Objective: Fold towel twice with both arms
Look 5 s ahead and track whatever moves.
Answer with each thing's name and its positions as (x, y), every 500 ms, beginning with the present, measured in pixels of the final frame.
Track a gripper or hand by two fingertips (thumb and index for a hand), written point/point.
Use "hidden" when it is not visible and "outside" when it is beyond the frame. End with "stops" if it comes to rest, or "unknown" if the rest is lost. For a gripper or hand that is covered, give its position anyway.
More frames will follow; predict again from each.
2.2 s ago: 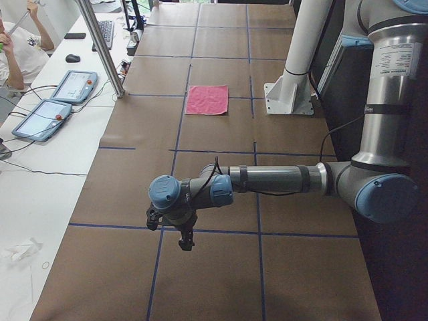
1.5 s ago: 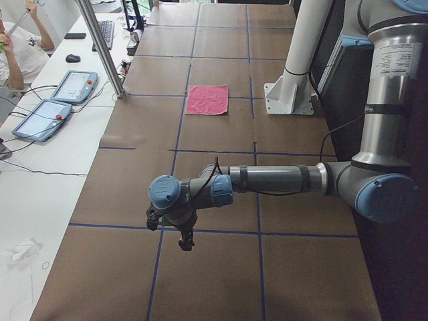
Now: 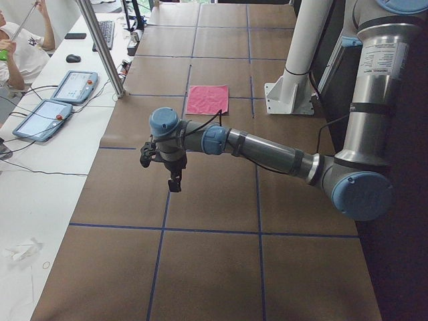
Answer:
hand on the right: (37, 6)/(37, 1) (38, 5)/(38, 1) (39, 5)/(40, 1) (40, 5)/(42, 1) (42, 5)/(44, 1) (42, 5)/(44, 1) (43, 6)/(45, 1) (45, 6)/(47, 2) stops
robot's left gripper: (178, 190)/(183, 170) (186, 146)/(188, 130) (206, 119)/(203, 106) (222, 113)/(218, 101) (225, 115)/(221, 105) (226, 114)/(224, 108) (227, 114)/(225, 109) (227, 115)/(225, 111) (226, 112)/(226, 112) stops
robot's right gripper: outside (206, 1)/outside (203, 13)/(204, 10) (204, 24)/(205, 21) (204, 38)/(206, 35) (204, 43)/(207, 40) (205, 45)/(208, 42) (205, 45)/(209, 42) (208, 51)/(211, 47) (214, 70)/(218, 65) (221, 84)/(225, 78)

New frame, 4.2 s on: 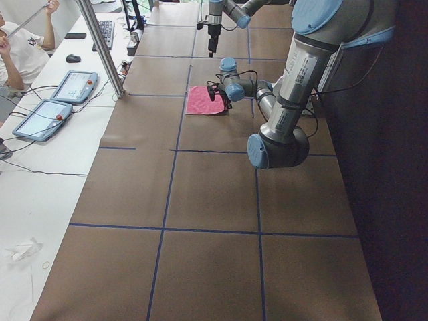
pink and grey towel: (207, 100) (207, 100) (207, 100) (207, 100) (206, 100) (204, 100) (202, 100) (200, 100) (198, 100) stops
robot's left gripper: (226, 111)/(226, 111) (225, 110)/(225, 110) (225, 110)/(225, 110) (225, 110)/(225, 110) (225, 110)/(225, 110) (223, 109)/(223, 109) (217, 108)/(217, 108) (209, 107)/(209, 107) (199, 109)/(199, 108) (195, 108)/(195, 108) (193, 109)/(193, 109)
robot's right gripper: (211, 58)/(214, 54) (218, 78)/(222, 73) (224, 86)/(227, 81) (226, 88)/(228, 84) (227, 87)/(227, 87) (227, 86)/(227, 86) (219, 82)/(219, 82) (210, 81)/(210, 81) (200, 85)/(200, 85) (192, 86)/(192, 86) (190, 83)/(190, 83)

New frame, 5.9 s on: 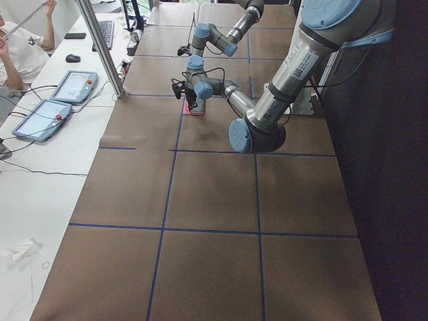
pink and grey towel: (195, 100) (195, 100) (195, 100) (195, 100) (195, 100) (195, 100) (195, 100) (195, 98) (195, 95) (194, 90) (194, 88)
metal stick with green handle: (19, 25) (17, 25) (14, 26) (10, 28) (13, 30) (16, 33) (20, 35) (18, 34) stops
hand on the left: (3, 39)/(5, 42) (5, 40)/(9, 44) (7, 39)/(10, 43) (8, 39)/(11, 43) (11, 39)/(14, 43) (15, 38)/(18, 43) (18, 38)/(22, 43) (16, 37)/(19, 41) (14, 37)/(18, 40) (18, 39)/(22, 42) (19, 39)/(23, 43)
hand on the right: (45, 5)/(49, 2) (45, 4)/(55, 1) (43, 5)/(48, 1) (40, 7)/(40, 1) (36, 8)/(34, 4) (32, 10)/(29, 7) (28, 12)/(23, 10) (28, 9)/(22, 6) (28, 7)/(23, 2) stops
robot's left gripper: (191, 110)/(190, 109) (191, 112)/(187, 102) (198, 111)/(191, 99) (202, 112)/(196, 103) (204, 115)/(198, 106) (205, 116)/(201, 109) (203, 112)/(203, 111) (203, 102)/(203, 102) (198, 87)/(198, 87) (195, 80)/(194, 79) (199, 79)/(199, 78)
robot's right gripper: (189, 83)/(190, 83) (186, 82)/(191, 79) (182, 70)/(189, 65) (184, 57)/(189, 51) (185, 51)/(190, 45) (185, 51)/(190, 44) (185, 51)/(190, 44) (189, 49)/(193, 42) (198, 43)/(201, 36) (205, 37)/(207, 30) (206, 36)/(207, 29)

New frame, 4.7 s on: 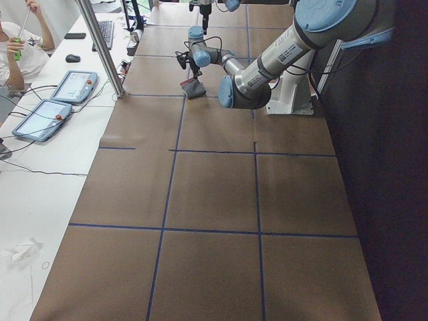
hand on the left: (19, 39)/(23, 43) (18, 39)/(22, 43) (16, 39)/(20, 43) (15, 38)/(19, 42) (14, 35)/(18, 39) (14, 32)/(18, 36) (17, 33)/(22, 37) (24, 37)/(29, 41) (29, 40)/(35, 44) stops
hand on the right: (30, 6)/(27, 1) (26, 8)/(23, 4) (22, 10)/(19, 6) (18, 12)/(15, 8) (23, 9)/(21, 5) (29, 7)/(28, 2) (31, 6)/(31, 1) (31, 7)/(30, 2) stops
robot's left gripper: (196, 79)/(196, 79) (201, 79)/(199, 75) (200, 79)/(194, 69) (195, 95)/(189, 82) (188, 118)/(185, 102) (182, 163)/(182, 143) (190, 210)/(191, 187) (195, 237)/(197, 213) (196, 247)/(198, 222) stops
robot's right gripper: (206, 36)/(207, 29) (206, 36)/(207, 29) (205, 34)/(206, 27) (205, 22)/(206, 16) (211, 7)/(210, 1) outside outside stops

